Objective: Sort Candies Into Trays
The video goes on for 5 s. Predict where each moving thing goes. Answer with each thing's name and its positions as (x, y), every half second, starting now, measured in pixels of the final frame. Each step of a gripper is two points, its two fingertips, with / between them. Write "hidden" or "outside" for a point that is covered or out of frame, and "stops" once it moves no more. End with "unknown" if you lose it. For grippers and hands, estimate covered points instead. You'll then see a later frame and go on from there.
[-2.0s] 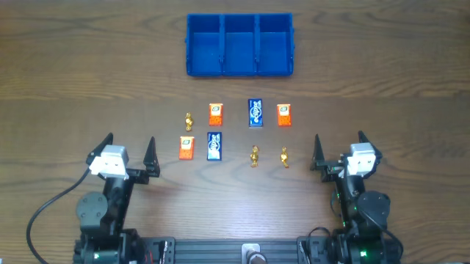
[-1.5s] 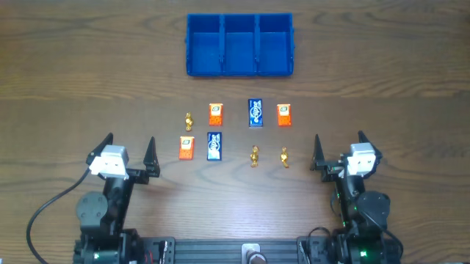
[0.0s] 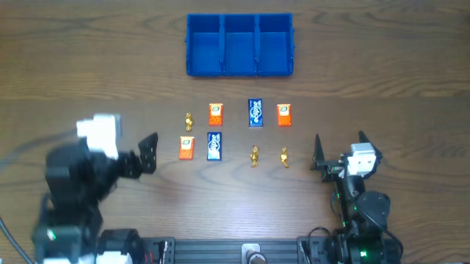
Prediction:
orange Tic Tac box: (187, 148) (187, 148) (187, 148) (187, 148) (187, 148) (186, 147) hidden (207, 40) (203, 47) (206, 60) hidden
robot's left gripper: (122, 122)/(161, 130) (166, 129)/(200, 132) (175, 139)/(206, 139) (175, 144)/(203, 144) (182, 144)/(200, 145) (187, 142)/(198, 141) (200, 71)/(212, 70) (205, 34)/(217, 33) (201, 30)/(213, 30) (197, 31)/(225, 31) (211, 94)/(238, 96)

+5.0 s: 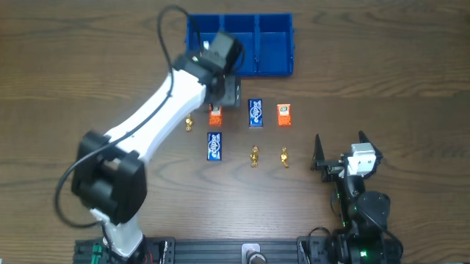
orange Tic Tac box: (215, 114) hidden hidden hidden hidden hidden (206, 59) hidden (206, 59) stops
robot's left gripper: (211, 94)/(238, 96) (211, 114)/(235, 115) (219, 115)/(230, 116) (219, 105)/(229, 105) (198, 18)/(211, 16) (204, 42)/(215, 41) (195, 39)/(224, 38) (261, 54)/(292, 55) (279, 111)/(306, 111) (277, 114)/(301, 114) (280, 115)/(300, 114)

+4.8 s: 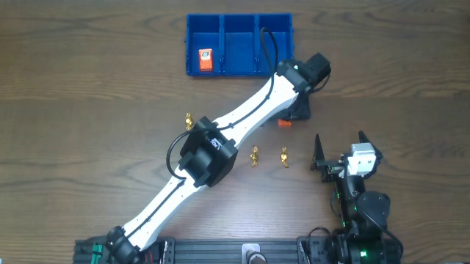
orange Tic Tac box: (284, 115) (283, 116) (252, 80) (220, 45) (206, 38) (205, 47) (204, 54) stops
robot's left gripper: (279, 114)/(303, 113) (285, 114)/(296, 114) (282, 94)/(294, 94) (208, 11)/(222, 9) (207, 32)/(219, 33) (202, 35)/(214, 35) (202, 36)/(214, 36) (192, 30)/(222, 31) outside (85, 98)/(136, 106) (113, 124)/(155, 132)

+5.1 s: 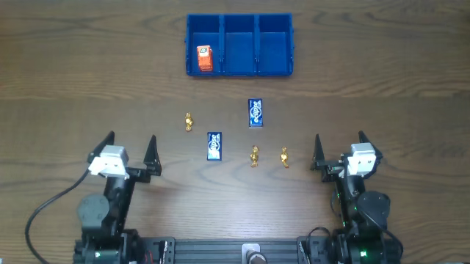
robot's right gripper: (319, 135)/(359, 131) (319, 135)/(359, 131) (319, 135)/(359, 131) (318, 130)/(358, 124) (315, 111)/(355, 106) (236, 96)/(272, 89) (196, 133)/(230, 126) (203, 151)/(236, 150) (206, 149)/(229, 149) (205, 152)/(223, 151) (210, 150)/(221, 150)

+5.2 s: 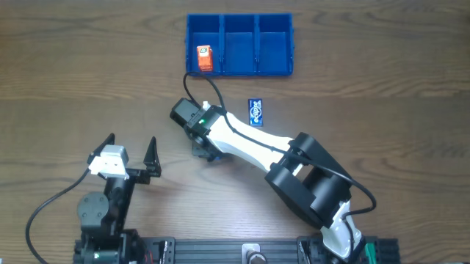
blue Eclipse gum pack: (214, 146) hidden hidden hidden hidden (240, 53) stops
robot's right gripper: (210, 149)/(219, 149) (220, 99)/(230, 99) (237, 10)/(248, 10) (234, 31)/(244, 30) (232, 35)/(249, 34) (237, 48)/(260, 46) (246, 111)/(268, 110) (246, 115)/(267, 115) (251, 114)/(259, 114) (241, 89)/(251, 89) (234, 22)/(244, 22)

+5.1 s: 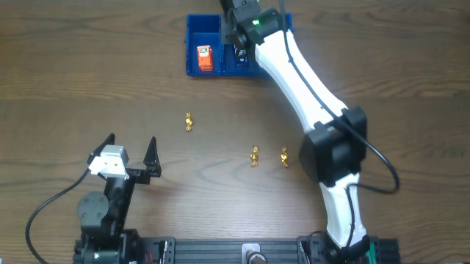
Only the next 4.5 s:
robot's right gripper: (236, 26)/(246, 26) (237, 37)/(246, 37) (226, 37)/(254, 37) (212, 46)/(248, 43) (171, 99)/(206, 91) (176, 122)/(203, 118) (183, 124)/(198, 123) (188, 124)/(193, 124) (217, 67)/(223, 67) (274, 27)/(280, 28)

